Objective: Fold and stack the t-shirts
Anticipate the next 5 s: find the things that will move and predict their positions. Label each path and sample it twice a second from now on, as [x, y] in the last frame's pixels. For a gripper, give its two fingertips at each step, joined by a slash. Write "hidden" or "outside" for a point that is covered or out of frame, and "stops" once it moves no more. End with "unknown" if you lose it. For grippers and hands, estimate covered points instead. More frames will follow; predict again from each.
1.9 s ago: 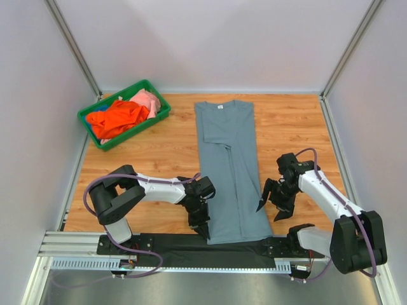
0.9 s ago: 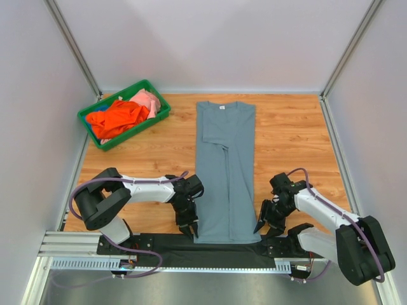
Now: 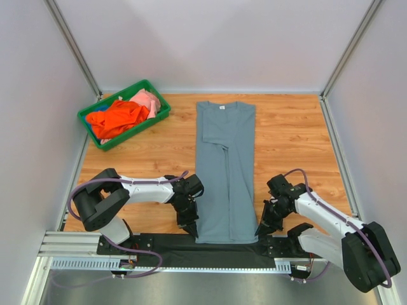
grey-blue t-shirt: [226, 173] [225, 161] [224, 149] [224, 140] [225, 136] [228, 132] [228, 132] [228, 132] [228, 137] [227, 141] [227, 141]
robot's left gripper: [197, 237]/[197, 237] [201, 210]/[201, 210] [202, 161]/[202, 161] [200, 137]/[200, 137] [204, 131]/[204, 131] [206, 127]/[206, 127] [194, 126]/[199, 120] [201, 159]/[208, 155] [199, 164]/[199, 164] [191, 175]/[195, 174] [193, 178]/[193, 178]
robot's right gripper: [256, 235]/[256, 235] [251, 211]/[251, 211] [241, 166]/[241, 166] [251, 139]/[251, 139] [248, 130]/[248, 130] [250, 124]/[252, 125] [249, 135]/[259, 141] [249, 155]/[257, 159] [252, 169]/[252, 169] [250, 177]/[254, 179] [252, 178]/[252, 178]

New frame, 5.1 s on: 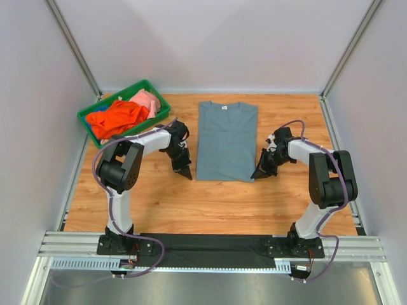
grey-blue t-shirt: [227, 141] [227, 141] [227, 141] [225, 143] [223, 145] [221, 147] stops
robot's left gripper: [191, 178]/[191, 178] [192, 177]/[195, 175] [197, 174]/[199, 173] [198, 174]/[198, 174] [195, 183]/[195, 183] [192, 178]/[194, 177] [201, 159]/[203, 158] [197, 146]/[200, 144] [188, 186]/[193, 184] [192, 185]/[197, 183] [196, 184]/[197, 184]
robot's right gripper: [252, 178]/[252, 178] [252, 179]/[252, 179] [252, 179]/[252, 179] [253, 178]/[253, 178] [253, 180]/[253, 180] [251, 169]/[257, 172] [244, 149]/[247, 150] [247, 142]/[250, 144] [246, 165]/[255, 169] [247, 173]/[254, 175] [248, 174]/[251, 175]

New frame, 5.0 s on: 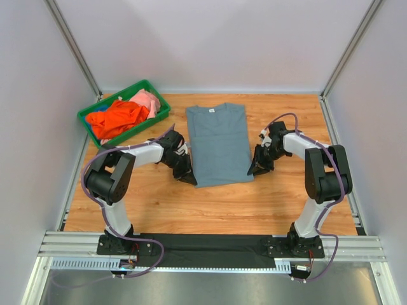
grey-blue t-shirt: [219, 145] [219, 144] [214, 152] [215, 152] [215, 153] [216, 154] stops
robot's left gripper: [197, 184]/[197, 184] [194, 180]/[194, 180] [191, 196]/[191, 196] [193, 181]/[194, 181] [192, 198]/[192, 198] [188, 184]/[192, 183] [189, 204]/[196, 200] [188, 205]/[195, 200] [189, 200]/[195, 195] [194, 203]/[199, 198] [198, 198]/[198, 198]
robot's right gripper: [248, 174]/[250, 175] [249, 173]/[249, 173] [248, 179]/[248, 179] [250, 168]/[252, 169] [246, 184]/[248, 185] [248, 183]/[255, 186] [244, 188]/[252, 191] [248, 192]/[249, 192] [249, 190]/[255, 193] [251, 189]/[257, 192] [254, 189]/[254, 189]

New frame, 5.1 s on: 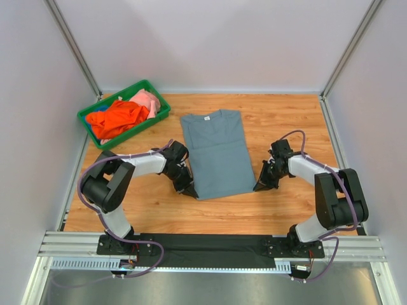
grey-blue t-shirt: [218, 155] [220, 159] [221, 154] [220, 144] [220, 137] [219, 131] [218, 129] [218, 130] [218, 130] [219, 136] [218, 143]
robot's left gripper: [197, 197]/[197, 197] [190, 198]/[190, 198] [188, 180]/[188, 180] [190, 146]/[190, 146] [192, 118]/[192, 118] [199, 107]/[199, 107] [190, 102]/[192, 101] [195, 124]/[198, 123] [188, 139]/[191, 138] [190, 148]/[190, 148] [186, 160]/[187, 159]
robot's right gripper: [255, 189]/[255, 189] [254, 197]/[254, 197] [256, 181]/[256, 181] [252, 143]/[252, 143] [250, 118]/[250, 118] [246, 112]/[247, 112] [247, 106]/[256, 110] [242, 136]/[249, 140] [241, 144]/[246, 147] [246, 149]/[246, 149] [251, 157]/[254, 159]

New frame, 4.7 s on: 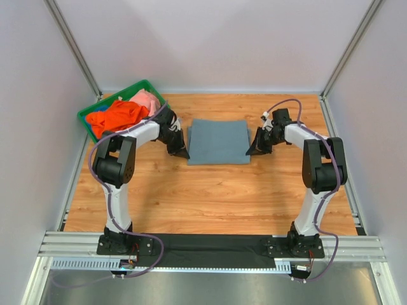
grey-blue t-shirt: [219, 142] [218, 144] [217, 145] [216, 147] [216, 147] [216, 147] [216, 147] [216, 147] [217, 147] [245, 136] [274, 119]
robot's left gripper: [189, 157]/[189, 157] [192, 137]/[193, 137] [202, 127]/[203, 126] [197, 116]/[199, 115] [191, 157]/[193, 157] [184, 138]/[186, 138] [175, 169]/[177, 168] [176, 160]/[178, 159] [179, 157]/[181, 156] [180, 157]/[182, 156] [182, 150]/[185, 149]
robot's right gripper: [248, 154]/[248, 154] [249, 146]/[252, 148] [240, 154]/[242, 156] [238, 132]/[240, 134] [235, 126]/[237, 128] [244, 116]/[251, 122] [241, 148]/[251, 152] [242, 149]/[250, 151] [244, 145]/[245, 145] [272, 130]/[273, 130] [303, 115]/[303, 115]

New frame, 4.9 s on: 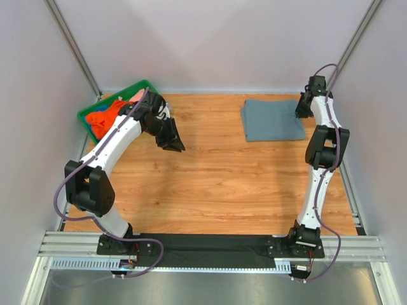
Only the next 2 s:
grey-blue t-shirt: [272, 120] [289, 112] [293, 111] stops
robot's left gripper: [182, 150]/[185, 149] [184, 143]/[187, 142] [185, 143]/[188, 142] [182, 117]/[192, 113] [169, 139]/[186, 132]
robot's right gripper: [300, 117]/[300, 117] [317, 110]/[317, 110] [318, 105]/[323, 108] [301, 93]/[319, 103] [265, 125]/[286, 136]

